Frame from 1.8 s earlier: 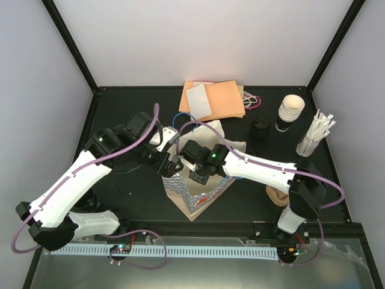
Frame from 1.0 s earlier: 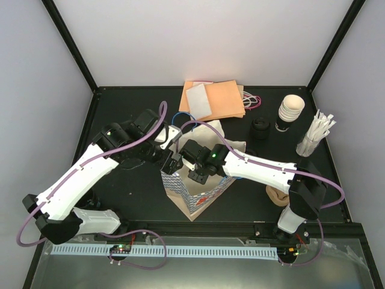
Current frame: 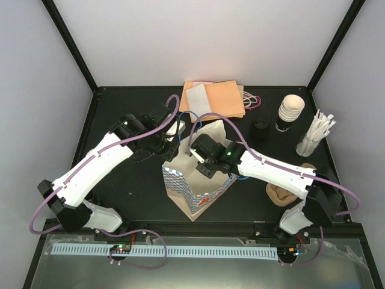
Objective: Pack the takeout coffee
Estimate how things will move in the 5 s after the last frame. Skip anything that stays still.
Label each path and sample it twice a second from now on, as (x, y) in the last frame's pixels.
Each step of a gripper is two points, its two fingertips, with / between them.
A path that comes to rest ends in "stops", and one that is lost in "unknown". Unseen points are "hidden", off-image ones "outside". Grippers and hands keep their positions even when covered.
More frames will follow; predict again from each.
blue checkered paper bag: (202, 170) (201, 171) (203, 171) (205, 171) (205, 171) (203, 169) (203, 167) (202, 164) (192, 149) (181, 133) (177, 124)
robot's left gripper: (169, 150)/(177, 154) (168, 150)/(175, 153) (167, 147)/(178, 152) (167, 146)/(182, 153) (171, 147)/(184, 153) (174, 144)/(188, 151) (186, 141)/(192, 145) (184, 138)/(185, 138) (167, 127)/(167, 127) (155, 121)/(155, 121) (153, 111)/(154, 111)
robot's right gripper: (203, 163)/(204, 161) (209, 148)/(211, 146) (213, 141)/(217, 138) (215, 140)/(220, 136) (215, 141)/(227, 132) (216, 141)/(232, 130) (218, 136)/(235, 125) (225, 133)/(244, 124) (241, 127)/(263, 121) (251, 123)/(273, 124) (248, 128)/(269, 128)

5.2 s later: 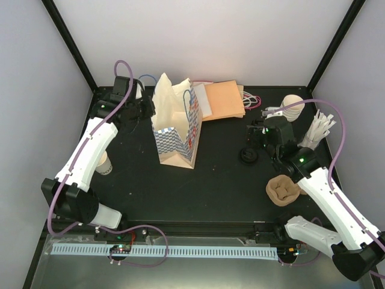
robot's left gripper: (151, 109)/(152, 109) (140, 109)/(159, 100) (122, 106)/(145, 100) (104, 123)/(129, 119) (109, 140)/(134, 135) (99, 146)/(124, 138) (101, 153)/(118, 145) (101, 158)/(111, 150) (103, 149)/(120, 136) (133, 144)/(150, 139) (137, 145)/(154, 143)
robot's right gripper: (247, 128)/(269, 128) (246, 128)/(267, 128) (245, 130)/(266, 129) (242, 132)/(263, 131) (238, 136)/(258, 135) (233, 138)/(252, 137) (231, 142)/(250, 141) (232, 144)/(251, 142) (238, 136)/(258, 139) (261, 147)/(280, 154) (275, 163)/(291, 173)

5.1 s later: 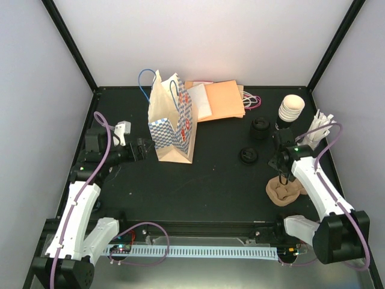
brown pulp cup carrier: (294, 184) (294, 184) (294, 184) (283, 182) (265, 179) (257, 177) (261, 178) (267, 180) (262, 178) (258, 177) (258, 177)
brown pulp cup carrier: (294, 185) (294, 185) (294, 185) (283, 183) (265, 180) (257, 178) (261, 179) (267, 181) (262, 180) (258, 178) (258, 178)
robot's left gripper: (137, 145)/(154, 143) (136, 144)/(154, 143) (135, 141)/(153, 141) (134, 140)/(153, 140) stops
robot's right gripper: (275, 164)/(289, 173) (277, 167)/(290, 176) (272, 174)/(284, 184) (267, 178)/(275, 184) (243, 182)/(253, 184) (239, 182)/(256, 183) (243, 177)/(264, 179) (251, 178)/(272, 182) (238, 177)/(259, 179) (227, 180)/(230, 179) (231, 185)/(231, 185)

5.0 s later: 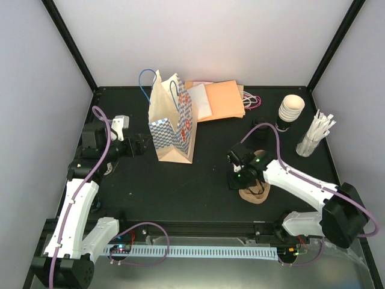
brown pulp cup carrier: (258, 177) (264, 177) (264, 177) (264, 177) (264, 177) (264, 177) (263, 174) (262, 169) (260, 157) (255, 148) (227, 159)
robot's right gripper: (232, 185)/(232, 185) (248, 181)/(249, 181) (245, 179)/(255, 179) (249, 190)/(258, 190) (250, 191)/(256, 191) (253, 191)/(255, 191) (254, 187)/(256, 187) (256, 182)/(258, 182) (260, 169)/(262, 169) (258, 163)/(259, 163) (232, 172)/(233, 172)

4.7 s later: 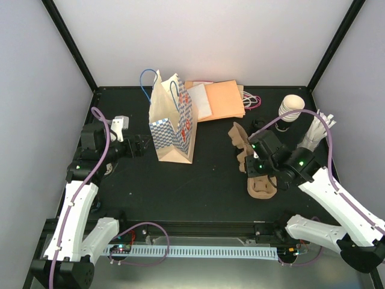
brown pulp cup carrier: (242, 148) (213, 169) (214, 181) (214, 181) (214, 181) (214, 181) (214, 182) (210, 185) (203, 190) stops
robot's right gripper: (247, 164)/(248, 164) (223, 182)/(223, 181) (210, 191)/(220, 184) (207, 185)/(223, 175) (209, 175)/(231, 165) (207, 188)/(227, 178) (210, 199)/(225, 188) (198, 213)/(209, 200) (201, 200)/(213, 187) (215, 197)/(215, 197) (215, 199)/(215, 199)

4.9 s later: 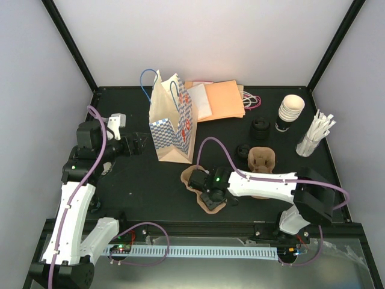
brown pulp cup carrier: (203, 190) (208, 185) (210, 183) (210, 183) (210, 183) (210, 183) (211, 182) (209, 164) (210, 139) (216, 133) (218, 136)
robot's left gripper: (130, 136)/(149, 136) (130, 136)/(149, 136) (129, 136)/(149, 136) (129, 136)/(149, 136) (131, 136)/(150, 136) (131, 135)/(150, 136) (131, 136)/(151, 136) (131, 136)/(151, 136) (133, 133)/(153, 132) (133, 121)/(154, 119) (138, 106)/(156, 103)
robot's right gripper: (214, 199)/(214, 199) (225, 188)/(225, 188) (225, 165)/(227, 164) (205, 178)/(218, 172) (201, 179)/(215, 175) (204, 185)/(217, 181) (206, 184)/(216, 181) (208, 169)/(218, 165) (210, 139)/(220, 135) (214, 135)/(223, 131) (216, 139)/(225, 135)

